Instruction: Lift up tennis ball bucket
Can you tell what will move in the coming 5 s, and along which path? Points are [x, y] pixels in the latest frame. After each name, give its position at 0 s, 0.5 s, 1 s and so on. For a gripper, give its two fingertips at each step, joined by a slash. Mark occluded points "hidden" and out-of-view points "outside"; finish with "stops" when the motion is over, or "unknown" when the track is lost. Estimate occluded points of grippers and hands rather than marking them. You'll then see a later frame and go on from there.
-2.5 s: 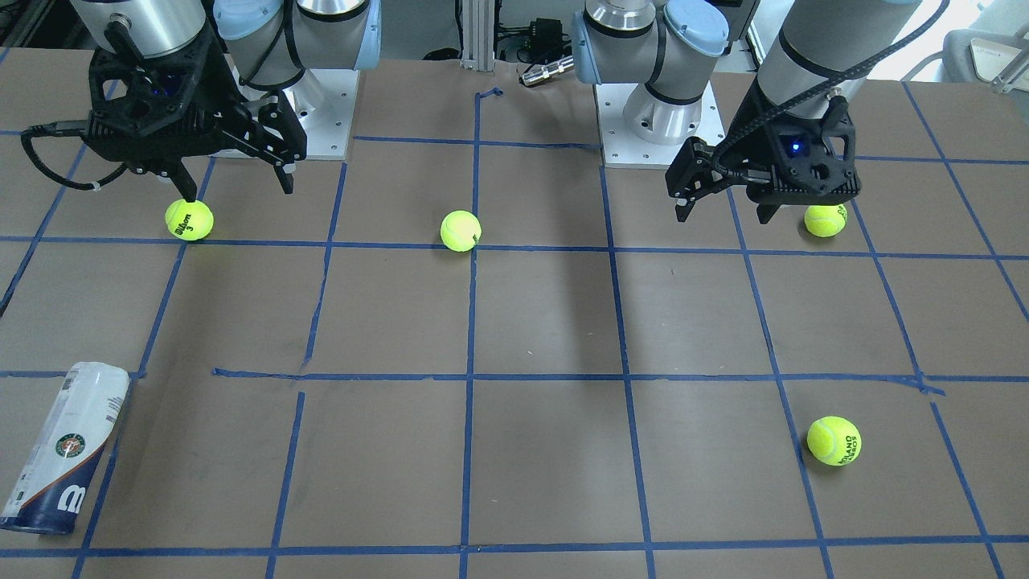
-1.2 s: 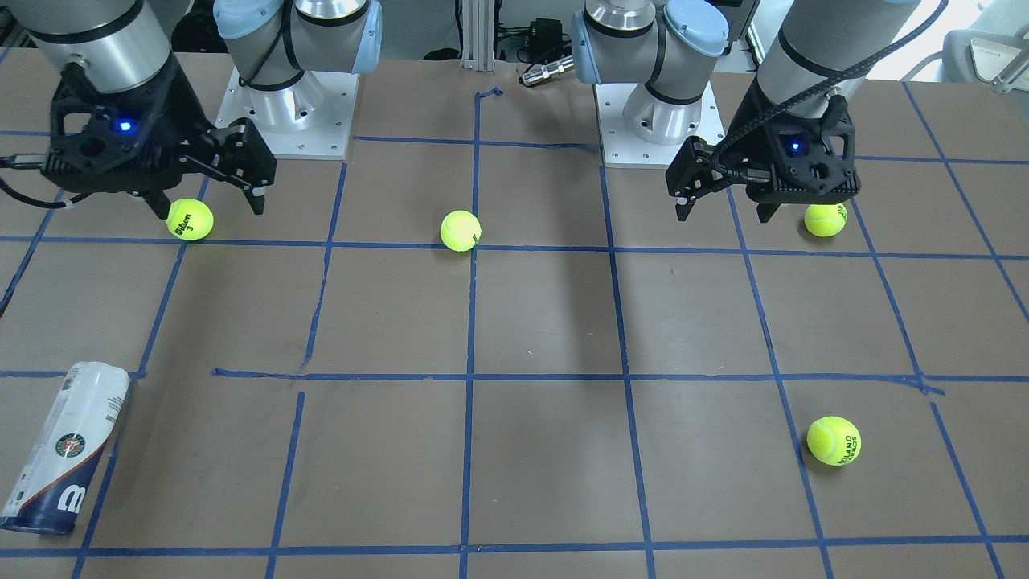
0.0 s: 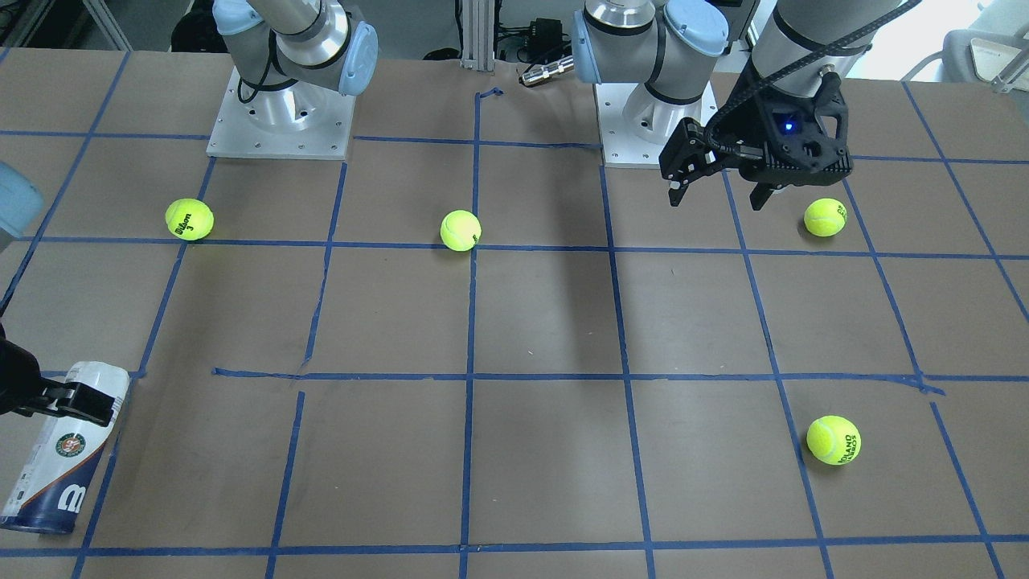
white and blue tennis ball can: [66, 447] [66, 447] [66, 447] [66, 447] [67, 448] [68, 448] [71, 450] [76, 452] [149, 453] [240, 453] [334, 441]
robot's left gripper: [749, 206]/[675, 203] [748, 207]/[674, 203] [750, 203]/[676, 199] [750, 200]/[676, 197] [750, 199]/[676, 196] [750, 198]/[676, 195] [753, 199]/[679, 196] [771, 204]/[697, 199] [803, 205]/[728, 199] [820, 208]/[747, 204] [827, 208]/[754, 205]
robot's right gripper: [105, 417]/[35, 408] [98, 448]/[33, 439] [106, 454]/[43, 445] [112, 453]/[49, 446] [117, 451]/[54, 444] [118, 451]/[58, 444] [111, 449]/[61, 447] [115, 443]/[59, 455] [168, 442]/[112, 474] [253, 428]/[208, 474] [355, 416]/[330, 468]

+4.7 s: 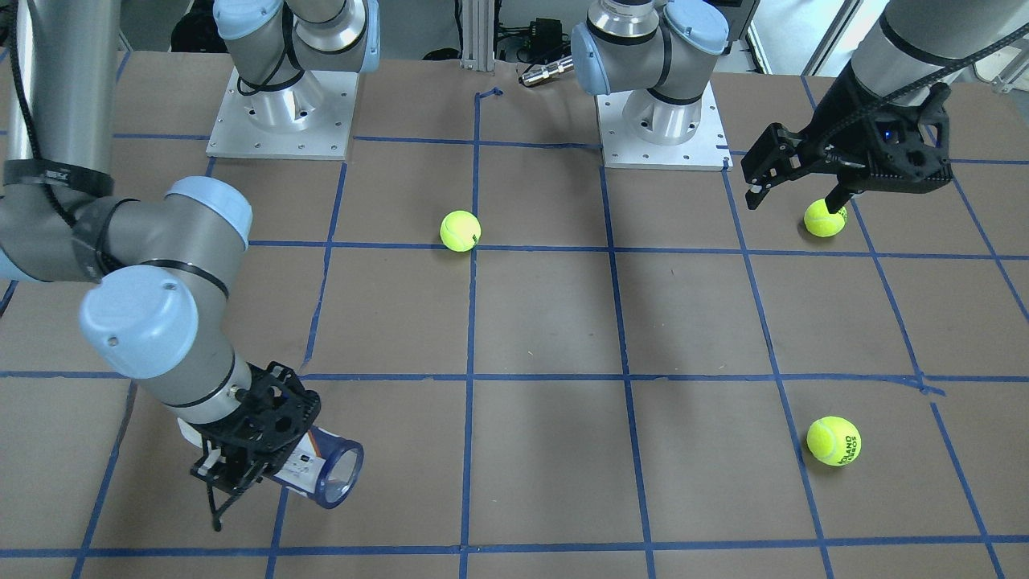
white and blue tennis ball can: [280, 454] [375, 432] [456, 414] [506, 401] [523, 392] [531, 402] stops
robot's left gripper: [824, 208]/[751, 205] [827, 208]/[754, 206] [827, 208]/[754, 206] [826, 208]/[753, 205] [826, 207]/[753, 204] [825, 207]/[752, 204] [825, 208]/[752, 205] [825, 209]/[753, 206] [814, 217]/[742, 209] [768, 256]/[704, 242] [697, 334]/[646, 314]
robot's right gripper: [295, 423]/[259, 473] [394, 407]/[377, 459] [464, 401]/[466, 450] [506, 385]/[507, 432] [522, 379]/[521, 424] [532, 376]/[530, 423] [546, 372]/[543, 424] [538, 363]/[527, 417] [481, 304]/[443, 360] [390, 220]/[322, 266] [287, 196]/[199, 222]

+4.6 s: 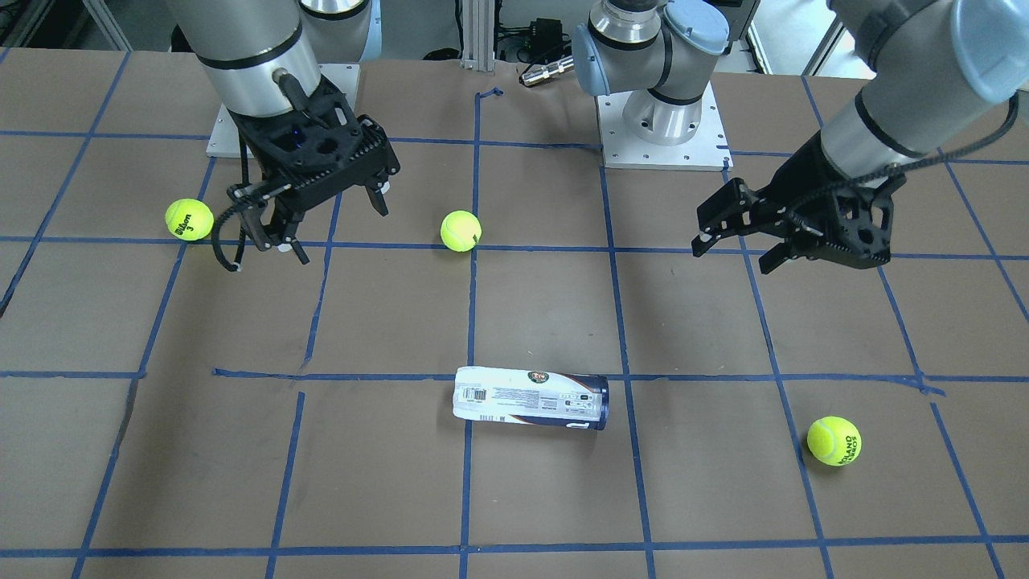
white and blue tennis ball can: [531, 397] [531, 397] [531, 397] [531, 397] [531, 397] [529, 397] [525, 396] [526, 399] [535, 408] [550, 416] [575, 421]
robot's left gripper: [755, 269]/[693, 254] [691, 343]/[641, 322] [660, 385]/[617, 366] [629, 398]/[589, 380] [603, 398]/[565, 381] [599, 399]/[562, 383] [589, 396]/[554, 382] [574, 392]/[549, 384] [565, 395]/[565, 395] [580, 401]/[580, 401] [607, 405]/[607, 405]
robot's right gripper: [376, 214]/[304, 257] [278, 191]/[187, 212] [260, 171]/[168, 174] [261, 167]/[174, 161] [261, 166]/[174, 160] [263, 166]/[176, 161] [263, 166]/[176, 161] stops

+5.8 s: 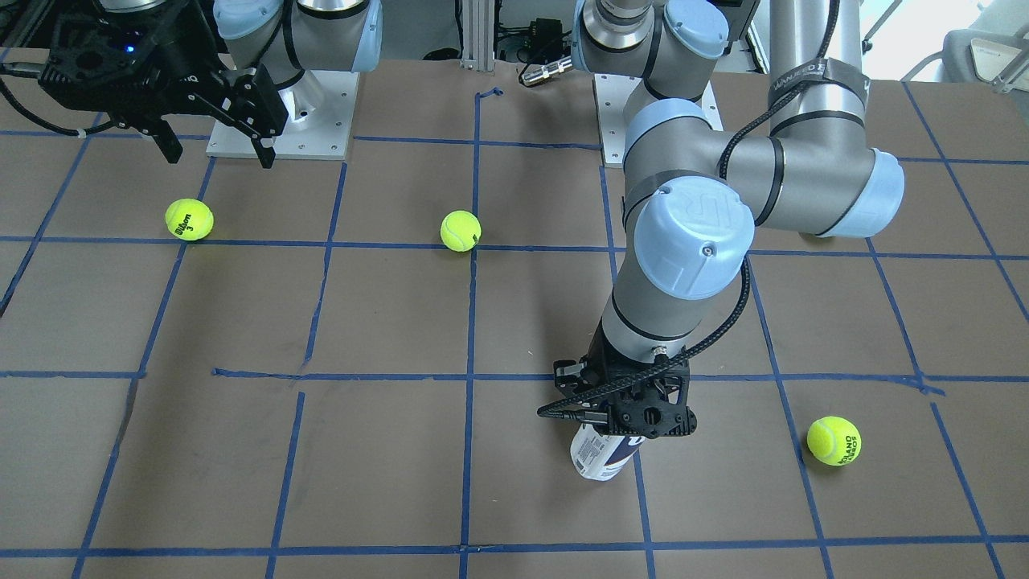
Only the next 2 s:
robot's left gripper: [602, 411]/[595, 411] [621, 400]/[564, 400] [637, 361]/[558, 357] [727, 298]/[644, 292] [773, 235]/[693, 229]

